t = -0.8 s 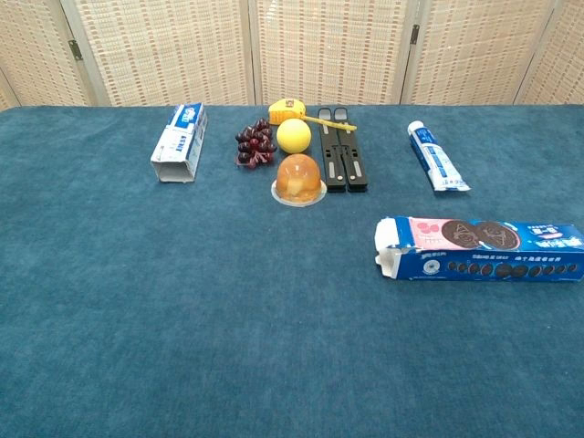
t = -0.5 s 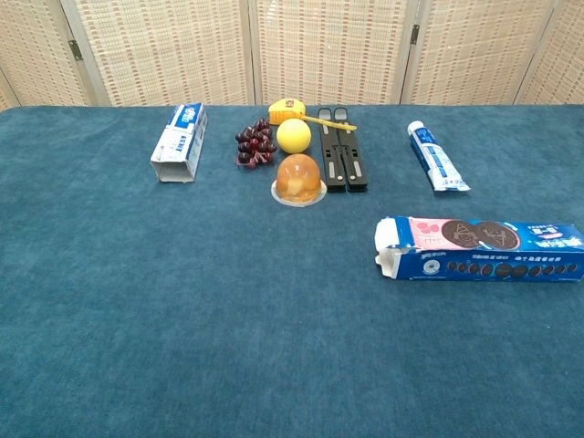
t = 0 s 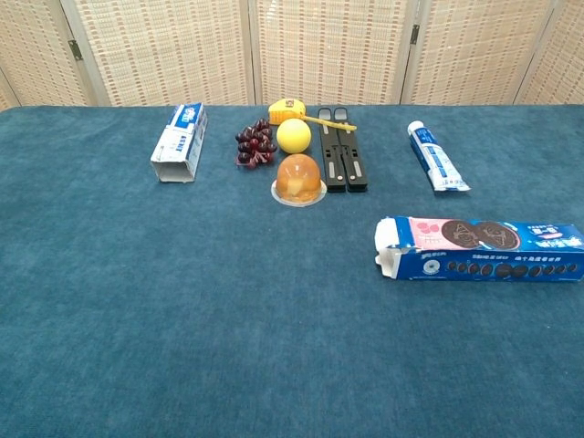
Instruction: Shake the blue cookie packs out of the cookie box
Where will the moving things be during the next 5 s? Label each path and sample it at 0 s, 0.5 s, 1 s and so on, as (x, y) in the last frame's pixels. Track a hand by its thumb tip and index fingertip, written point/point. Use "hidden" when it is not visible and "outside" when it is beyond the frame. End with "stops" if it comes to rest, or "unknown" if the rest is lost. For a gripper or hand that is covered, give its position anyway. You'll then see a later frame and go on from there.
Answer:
blue and pink cookie box: (484, 249) (484, 249) (484, 249) (484, 248) (483, 239) (515, 209) (552, 139) (562, 39) (523, 64) (482, 130) (482, 221)
blue cookie pack with pink print: hidden hidden hidden hidden hidden hidden hidden (502, 175) (520, 202) (537, 228) (537, 228)
black robot hand: outside outside (582, 251)/(560, 204) (582, 258)/(555, 219) (577, 248)/(548, 214) (580, 199)/(570, 166) outside outside outside (582, 129)/(568, 67) (579, 202)/(538, 99)

